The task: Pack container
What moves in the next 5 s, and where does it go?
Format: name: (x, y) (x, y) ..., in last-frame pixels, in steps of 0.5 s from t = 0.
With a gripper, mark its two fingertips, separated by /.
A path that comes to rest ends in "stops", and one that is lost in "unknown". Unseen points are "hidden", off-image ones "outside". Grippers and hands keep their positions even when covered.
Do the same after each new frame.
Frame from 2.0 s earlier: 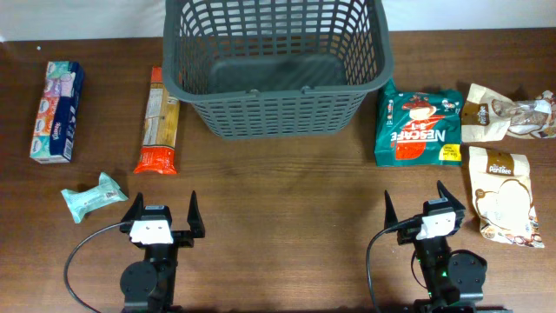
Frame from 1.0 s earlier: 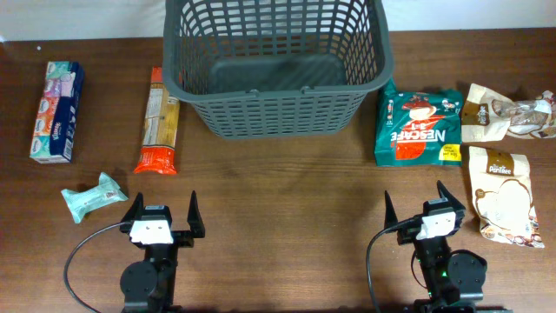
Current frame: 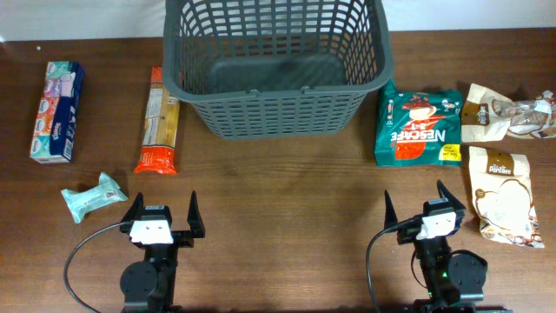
robot's right gripper: (389, 191)/(436, 182) (423, 167)/(482, 164) (453, 89)/(518, 87) (492, 59)/(554, 73) (494, 64)/outside (478, 56)/(536, 62) (448, 71)/(486, 85) (436, 90)/(479, 88) (433, 121)/(467, 98) (427, 121)/(455, 92) (431, 112)/(455, 75)

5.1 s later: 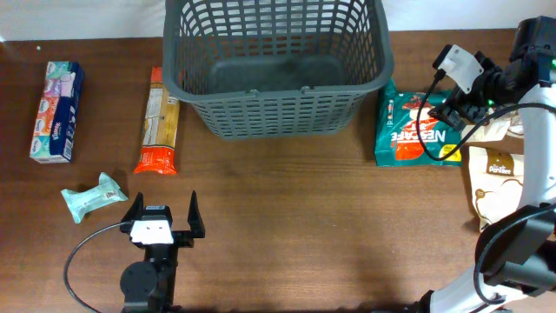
robot's right gripper: (430, 113)/(454, 76) (423, 108)/(450, 77) (437, 65)/(473, 82) (450, 57)/(473, 92) (435, 53)/(439, 94) (436, 66)/(434, 107) (459, 52)/(454, 97) (463, 73)/(460, 116) (457, 69)/(459, 112) (451, 74)/(448, 115) (437, 89)/(436, 127)

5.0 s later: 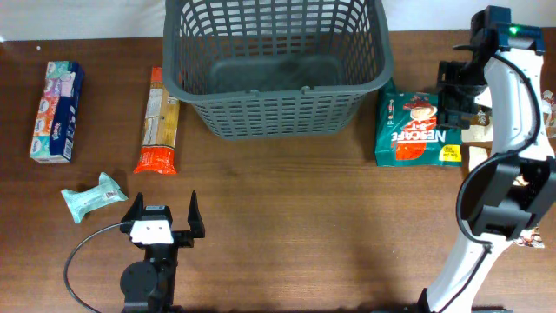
green Nescafe bag: (419, 127) (419, 127) (419, 127) (419, 127) (419, 126) (419, 123) (423, 115) (437, 75) (440, 30) (407, 3) (333, 6)
robot's right gripper: (437, 89)/(436, 127) (427, 90)/(429, 127) (430, 91)/(433, 128) (419, 99)/(424, 134) (415, 102)/(421, 135) (418, 115)/(419, 118) (418, 114)/(419, 117) (453, 50)/(454, 53) outside outside outside

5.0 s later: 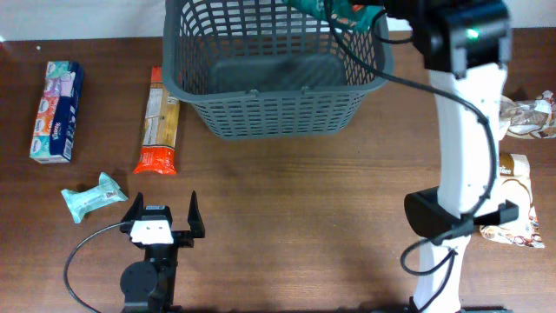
green Nescafe bag: (334, 3) (321, 39) (317, 54) (309, 66) stops
robot's right gripper: outside (326, 20)/(329, 20) (323, 46)/(325, 47) (307, 46)/(334, 48) outside outside/(533, 28) (554, 33)/(554, 84) (533, 39)/(534, 84) outside/(554, 104) (533, 81)/(529, 120) (532, 93)/(524, 130)

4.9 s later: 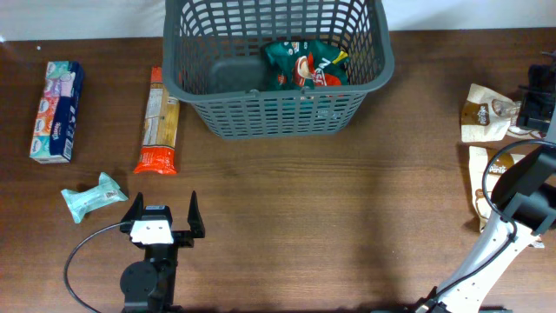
crumpled beige snack pouch: (509, 114) (509, 114) (509, 114) (509, 115) (508, 116) (507, 114) hidden hidden (336, 16) (300, 45) (312, 59)
robot's right gripper: (533, 90)/(525, 128) (528, 100)/(523, 136) (531, 99)/(530, 136) (521, 108)/(521, 143) (518, 120)/(518, 128) (515, 119)/(516, 120) (529, 43)/(529, 44) outside outside (306, 32)/(307, 32) (305, 51)/(328, 55)

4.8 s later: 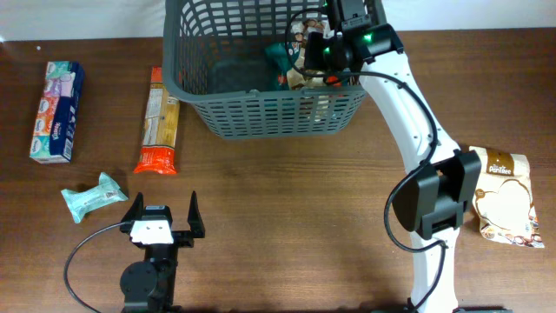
robot's right gripper: (313, 55)/(316, 56) (298, 42)/(337, 50) outside outside (554, 83)/outside (542, 177)/outside (537, 167)/outside (523, 150)/outside (520, 155)/outside (473, 181)/(511, 191) (473, 203)/(513, 216)

